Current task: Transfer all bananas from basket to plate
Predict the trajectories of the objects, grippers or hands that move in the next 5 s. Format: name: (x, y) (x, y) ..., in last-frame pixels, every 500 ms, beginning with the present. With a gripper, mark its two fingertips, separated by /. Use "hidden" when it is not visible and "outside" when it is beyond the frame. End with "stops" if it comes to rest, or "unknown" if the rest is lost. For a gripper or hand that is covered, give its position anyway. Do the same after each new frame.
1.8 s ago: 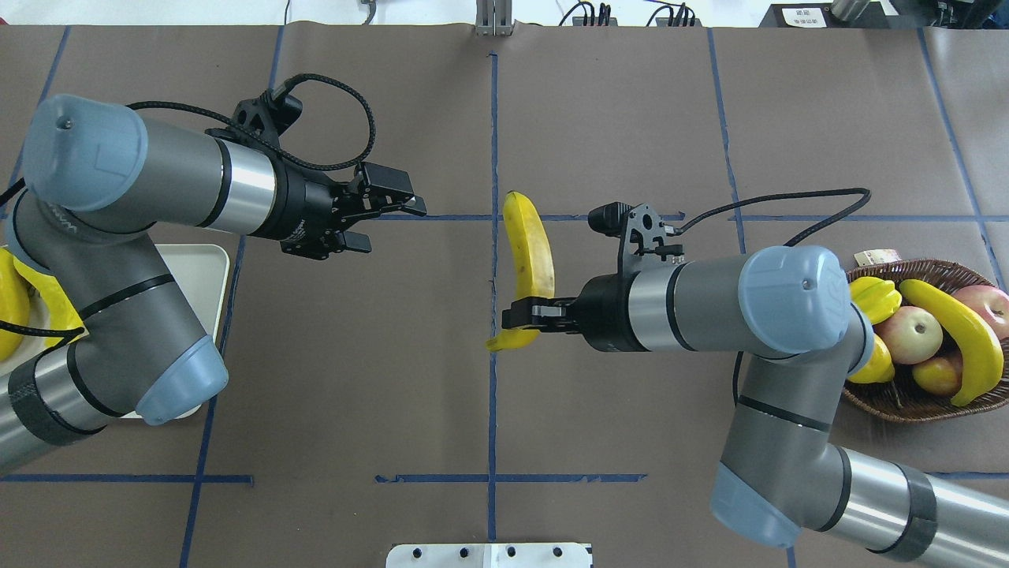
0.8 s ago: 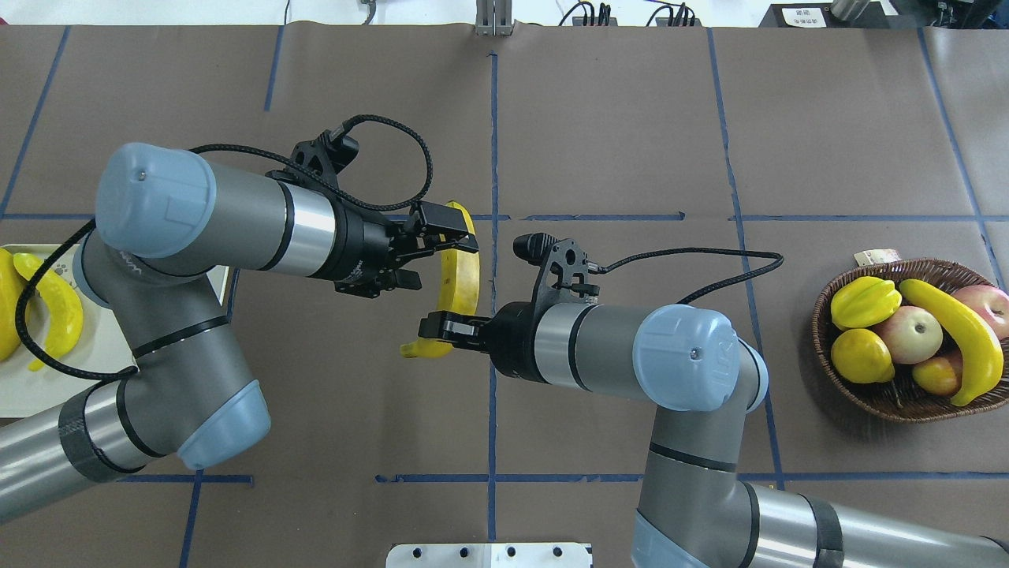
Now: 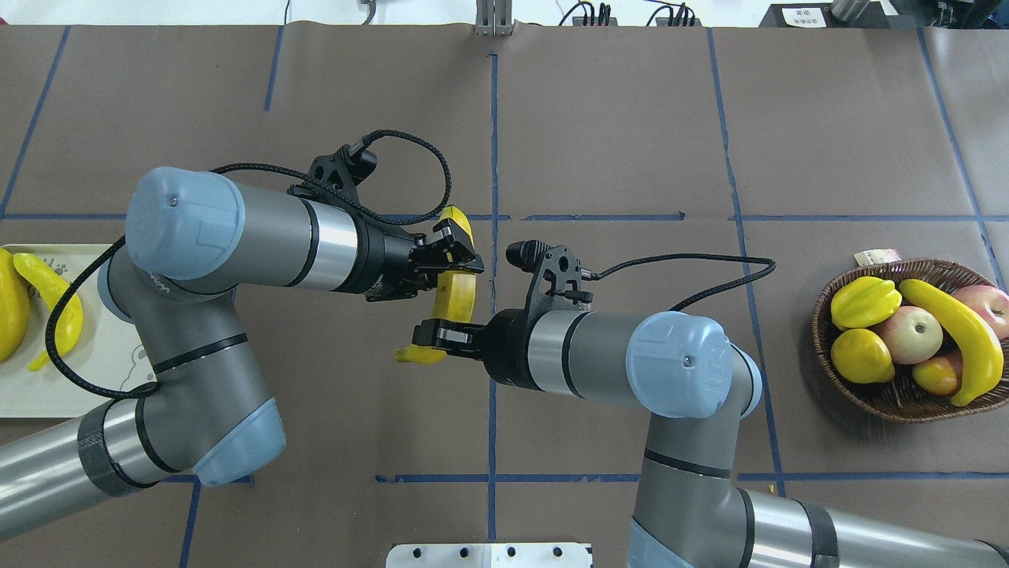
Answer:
yellow banana: (451, 289) (449, 296) (447, 297) (385, 277) (291, 285) (161, 292) (109, 278) (103, 283) (91, 303) stops
robot's left gripper: (454, 280)/(480, 265) (456, 279)/(473, 268) (447, 273)/(465, 262) (386, 247)/(403, 236) (293, 252)/(312, 241) (166, 257)/(187, 245) (99, 243)/(117, 229) (90, 256)/(105, 242) (75, 279)/(92, 264) (68, 295)/(111, 258) (131, 281)/(180, 246)
robot's right gripper: (409, 335)/(433, 341) (406, 335)/(435, 341) (400, 328)/(459, 341) (474, 317)/(531, 332) (576, 299)/(634, 312) (678, 296)/(743, 295) (801, 287)/(864, 272) (853, 284)/(914, 265) (855, 284)/(916, 265) (872, 287)/(934, 268) (954, 319)/outside

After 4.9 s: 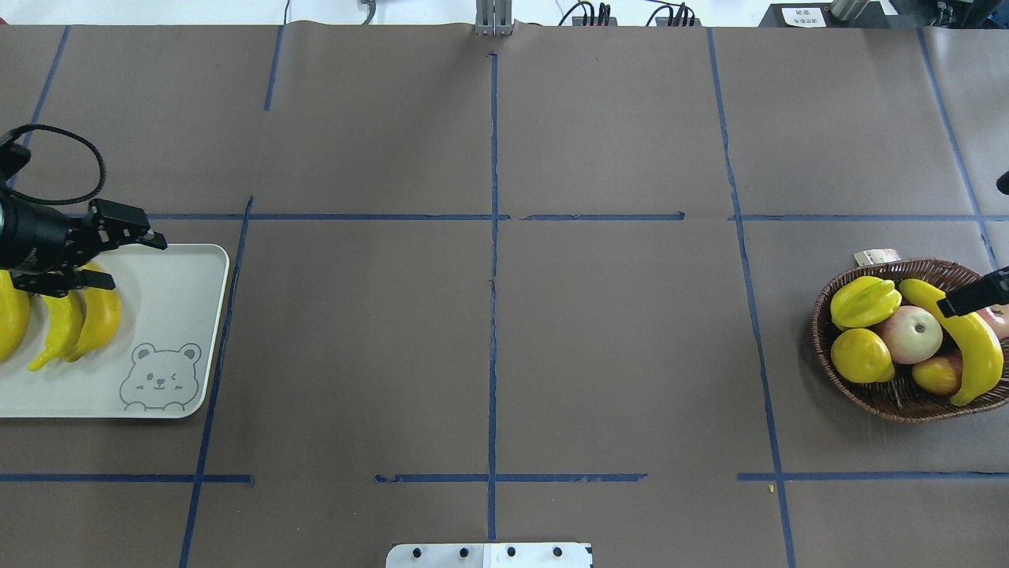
bright yellow banana: (963, 333) (963, 333) (963, 333) (963, 333) (961, 333) (957, 331) (953, 328) (953, 291) (899, 256) (827, 245) (625, 253)
robot's left gripper: (107, 282)/(156, 246) (167, 287)/(217, 256) (181, 293)/(231, 264) (186, 297)/(236, 268) (193, 303)/(244, 276) (193, 305)/(243, 278) (193, 305)/(244, 278) (218, 294)/(268, 267) (264, 289)/(313, 263) (295, 286)/(343, 257) (349, 277)/(396, 238)
robot's right gripper: (934, 308)/(996, 286) (963, 324)/outside (946, 338)/(1001, 333) (944, 362)/(1000, 356) (940, 370)/(982, 365) (938, 371)/(968, 367) (944, 363)/(969, 360) (952, 329)/(977, 326) (888, 290)/(913, 286) (738, 277)/(764, 277) (571, 290)/(599, 293)

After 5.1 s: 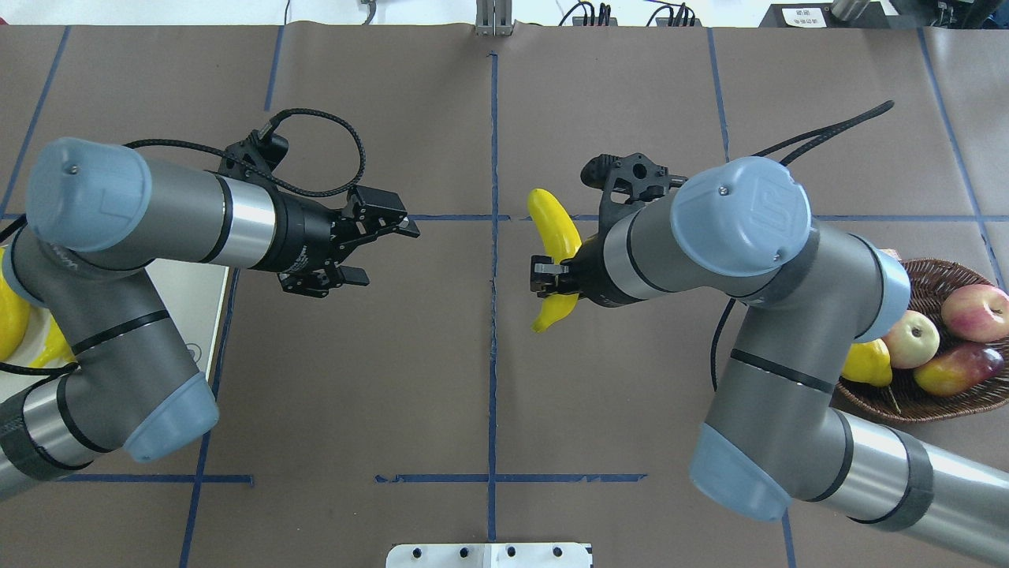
bright yellow banana: (557, 257) (515, 269) (494, 275) (480, 289) (475, 296) (474, 301) (477, 304) (455, 305) (381, 301) (281, 305) (175, 313)
robot's left gripper: (366, 276)/(412, 232) (417, 267)/(460, 216) (439, 271)/(478, 213) (451, 276)/(489, 217) (455, 276)/(490, 223) (462, 276)/(491, 234) (471, 268)/(486, 246) (458, 266)/(473, 244) (380, 263)/(394, 243) (276, 274)/(294, 258) (151, 277)/(172, 263)
robot's right gripper: (539, 290)/(568, 293) (491, 305)/(521, 309) (460, 317)/(490, 321) (452, 325)/(482, 329) (447, 332)/(478, 336) (446, 333)/(476, 337) (438, 337)/(484, 342) (455, 335)/(525, 345) (561, 296)/(626, 312) (671, 287)/(738, 287) (818, 267)/(884, 246)

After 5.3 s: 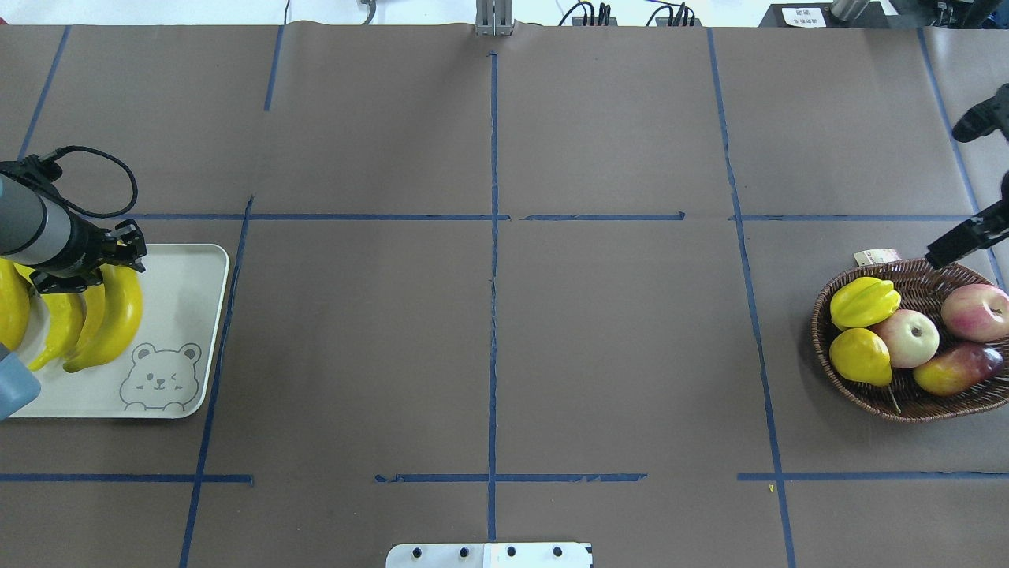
robot's left gripper: (117, 281)/(140, 268) (112, 279)/(132, 266) (89, 276)/(135, 253) outside/(57, 239) outside outside outside outside outside stops
robot's right gripper: (925, 262)/(987, 232) outside outside outside outside outside outside stops

